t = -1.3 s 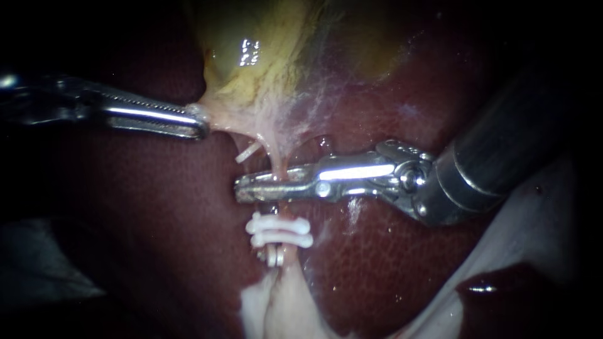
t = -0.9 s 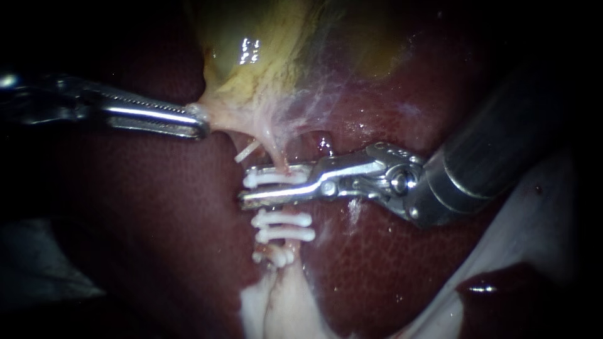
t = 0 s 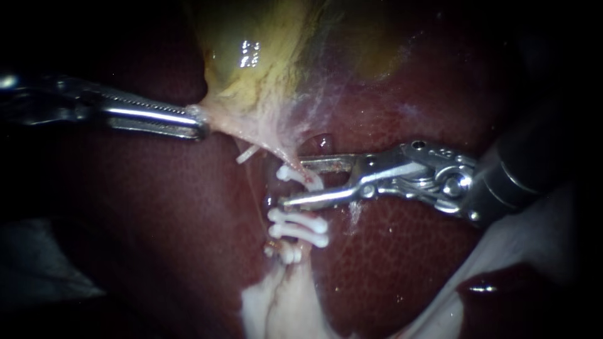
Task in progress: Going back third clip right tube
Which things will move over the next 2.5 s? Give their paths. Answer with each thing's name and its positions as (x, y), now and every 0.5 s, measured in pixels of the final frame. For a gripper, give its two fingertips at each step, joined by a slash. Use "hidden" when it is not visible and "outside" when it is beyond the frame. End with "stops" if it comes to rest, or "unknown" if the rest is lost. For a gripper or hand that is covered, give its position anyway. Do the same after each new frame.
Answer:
white surgical clip: (300, 177) (283, 179) (270, 181) (270, 181) (269, 181) (280, 182)
left gripper: (204, 115)/(204, 133) (205, 115)/(205, 133) (205, 116)/(205, 133) (205, 116)/(205, 133) (205, 115)/(205, 132) (221, 118)/(220, 134)
right gripper: (287, 163)/(281, 203) (271, 173)/(262, 216) (257, 176)/(246, 220) (296, 163)/(291, 213) (353, 150)/(352, 207) (374, 145)/(375, 205)

